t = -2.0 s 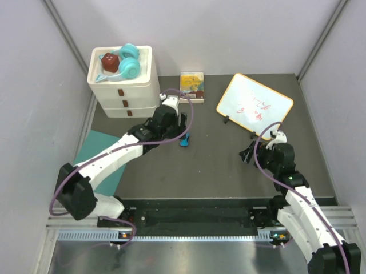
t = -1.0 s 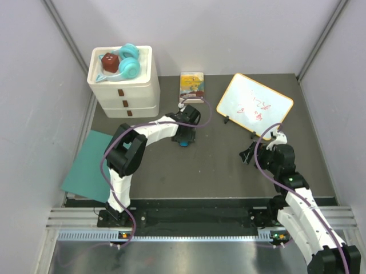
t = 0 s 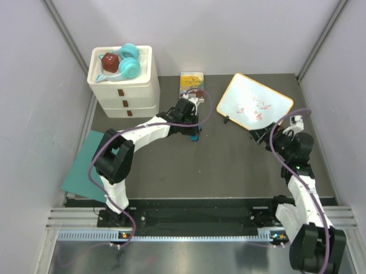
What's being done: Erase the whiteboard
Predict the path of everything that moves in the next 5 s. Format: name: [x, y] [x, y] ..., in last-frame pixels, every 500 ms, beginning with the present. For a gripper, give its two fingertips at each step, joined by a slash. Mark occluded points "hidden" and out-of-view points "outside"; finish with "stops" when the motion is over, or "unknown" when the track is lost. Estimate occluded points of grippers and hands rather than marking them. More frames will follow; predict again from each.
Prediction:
blue eraser: [196, 133] [209, 127] [223, 118] [228, 117] [230, 114] [232, 113] [233, 112] [235, 108] [241, 107] [238, 106] [239, 103]
robot's left gripper: [196, 133]/[198, 133] [209, 126]/[212, 127] [224, 117]/[226, 117] [228, 116]/[230, 116] [230, 113]/[233, 113] [232, 112]/[234, 112] [232, 113]/[235, 113] [236, 106]/[238, 105] [241, 108]/[244, 108] [237, 105]/[240, 106] [232, 101]/[235, 101]
robot's right gripper: [251, 131]/[263, 136] [269, 132]/[275, 141] [267, 137]/[270, 146] [273, 138]/[274, 145] [273, 134]/[272, 141] [269, 132]/[268, 137] [264, 132]/[264, 134] stops

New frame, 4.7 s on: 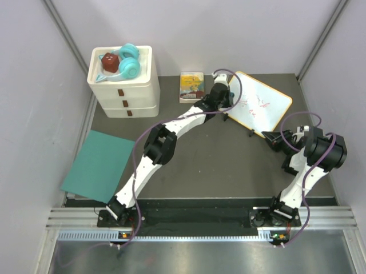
blue eraser: [229, 99] [247, 107] [258, 112] [245, 105] [260, 113] [259, 112] [262, 115] [257, 112] [251, 105] [265, 115] [258, 108]
robot's left gripper: [228, 100]/[231, 100] [252, 113]/[255, 114] [252, 107]/[255, 108] [246, 99]/[249, 100] [258, 111]/[261, 112] [243, 98]/[246, 98] [262, 117]/[265, 119] [254, 109]/[257, 110] [250, 97]/[252, 97] [266, 114]/[269, 115] [258, 107]/[261, 109]

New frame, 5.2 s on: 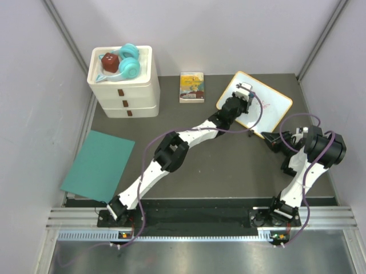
blue eraser: [248, 99] [254, 101] [265, 111] [247, 107] [239, 102] [223, 128] [217, 141] stops
robot's left gripper: [247, 97]/[249, 98] [256, 100]/[259, 102] [265, 107]/[267, 109] [246, 100]/[249, 101] [235, 99]/[238, 101] [219, 136]/[221, 138] [213, 141]/[221, 149] [208, 138]/[218, 146] [210, 144]/[220, 149] [210, 143]/[219, 147] [213, 145]/[217, 147]

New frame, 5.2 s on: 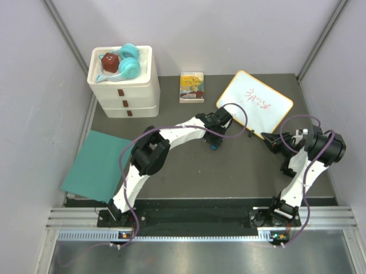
blue eraser: [216, 143] [229, 126] [246, 104] [249, 102] [252, 98] [268, 106] [268, 104] [264, 100] [262, 110] [249, 98] [247, 92]
robot's left gripper: [215, 145]/[216, 145] [228, 128]/[230, 129] [245, 102]/[248, 103] [246, 100]/[248, 102] [252, 95]/[255, 97] [267, 109]/[269, 111] [247, 89]/[250, 90] [264, 102]/[267, 104] [259, 110]/[262, 112] [248, 102]/[250, 104] [242, 89]/[244, 91]
robot's right gripper: [262, 134]/[262, 135] [262, 134]/[262, 135] [262, 134]/[262, 135] [262, 134]/[262, 135] [262, 134]/[262, 135] [262, 134]/[262, 135] [262, 134]/[262, 135] [262, 134]/[262, 135] [261, 132]/[261, 133] [257, 135]/[258, 136] [255, 138]/[256, 139]

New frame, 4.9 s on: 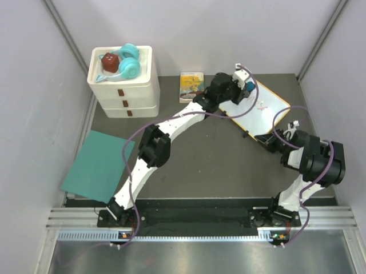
blue eraser: [248, 89] [244, 99] [247, 102] [257, 105] [267, 107] [248, 93] [254, 98] [249, 93] [261, 102] [251, 95] [245, 93]
robot's left gripper: [246, 92]/[248, 94] [242, 100]/[244, 102] [245, 105]/[247, 107] [259, 107]/[260, 109] [266, 106]/[268, 109] [244, 92]/[246, 93] [267, 115]/[268, 117] [243, 92]/[245, 94] [267, 113]/[268, 115] [242, 91]/[245, 92] [246, 96]/[248, 97]

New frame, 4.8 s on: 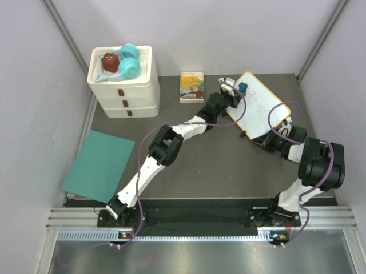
blue eraser: [241, 90] [252, 98] [260, 101] [263, 104] [268, 105] [261, 107] [240, 94] [248, 90] [250, 92] [245, 102] [249, 91]
robot's left gripper: [241, 92]/[243, 94] [256, 106]/[258, 108] [260, 100]/[262, 102] [259, 107]/[261, 109] [265, 104]/[267, 106] [261, 111]/[263, 113] [237, 94]/[239, 96] [246, 91]/[249, 92] [249, 93]/[251, 95] [243, 104]/[245, 106] [250, 90]/[252, 92]

